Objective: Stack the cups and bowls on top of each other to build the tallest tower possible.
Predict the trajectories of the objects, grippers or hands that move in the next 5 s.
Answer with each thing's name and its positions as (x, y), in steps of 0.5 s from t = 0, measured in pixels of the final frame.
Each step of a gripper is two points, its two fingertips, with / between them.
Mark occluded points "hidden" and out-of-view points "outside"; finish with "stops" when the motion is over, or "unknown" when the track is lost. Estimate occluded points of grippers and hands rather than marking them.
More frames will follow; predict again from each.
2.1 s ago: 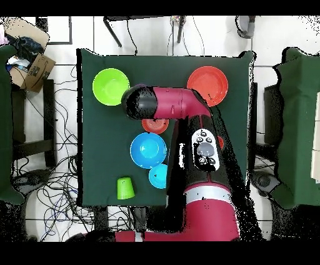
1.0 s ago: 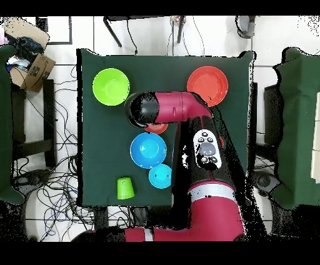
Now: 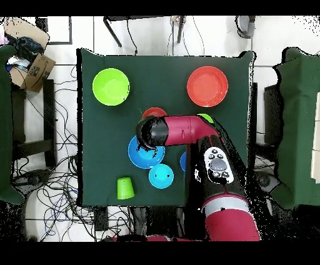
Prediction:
purple cup: hidden (155, 124) (154, 124) (152, 123) (150, 122) (151, 119) (152, 118) (152, 117) (153, 116) hidden hidden
gripper: (161, 132)/(161, 132) (164, 128)/(164, 128) (163, 127)/(163, 127) (161, 127)/(161, 127) (159, 125)/(159, 125) (159, 122)/(159, 122) (159, 121)/(159, 121) (160, 120)/(160, 120) (157, 118)/(162, 121) (156, 115)/(164, 121) (157, 110)/(165, 116)

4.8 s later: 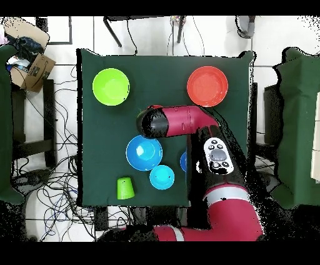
gripper: (157, 113)/(165, 118) (156, 106)/(164, 112) (153, 100)/(162, 107) (157, 97)/(166, 104) (166, 103)/(175, 110) (171, 115)/(180, 122) (170, 131)/(178, 136) (172, 136)/(181, 141) (176, 139)/(185, 143) (175, 141)/(184, 145) (172, 148)/(181, 151)

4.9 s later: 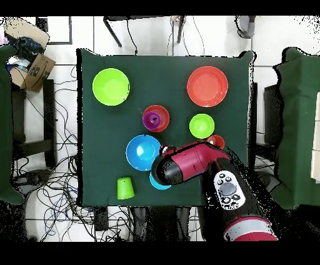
gripper: (172, 146)/(181, 149) (179, 152)/(188, 155) (185, 152)/(194, 154) (183, 147)/(192, 149) (183, 146)/(192, 149) (183, 146)/(192, 149) (181, 145)/(190, 148) (181, 144)/(189, 147) (180, 145)/(189, 149) (181, 149)/(189, 153) (181, 149)/(189, 153)

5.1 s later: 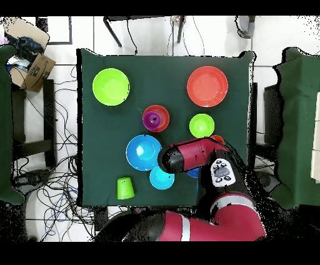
gripper: (181, 149)/(189, 154) (187, 153)/(187, 153) (187, 156)/(187, 156) (183, 157)/(191, 161) (186, 163)/(194, 167) (187, 169)/(195, 173) (187, 168)/(195, 172) (189, 167)/(197, 170) (192, 160)/(200, 164) (191, 158)/(200, 162) (190, 156)/(198, 160)

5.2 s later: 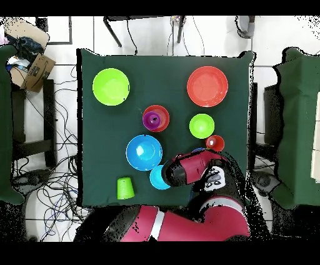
small dark blue bowl: (201, 160) (198, 162) hidden hidden hidden hidden hidden hidden (191, 156) (188, 151) (179, 138)
gripper: (189, 157)/(197, 161) (186, 160)/(194, 164) (185, 161)/(193, 165) (185, 161)/(193, 165) (185, 161)/(193, 165) (185, 161)/(193, 165) (188, 162)/(191, 163) (189, 162)/(191, 162) (187, 156)/(187, 156) (178, 148)/(178, 148) (168, 139)/(168, 139)

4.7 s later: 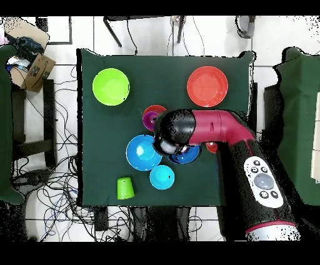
small dark blue bowl: (185, 148) (175, 132) (163, 112) (141, 101) (127, 108) (132, 114) (142, 111) (146, 105) (151, 101) (156, 103) (157, 106)
gripper: (173, 145)/(173, 145) (161, 131)/(161, 131) (151, 108)/(151, 108) (128, 97)/(128, 97) (113, 103)/(113, 103) (122, 112)/(122, 112) (133, 107)/(133, 107) (137, 100)/(137, 100) (143, 96)/(143, 96) (148, 97)/(148, 97) (149, 101)/(149, 101)

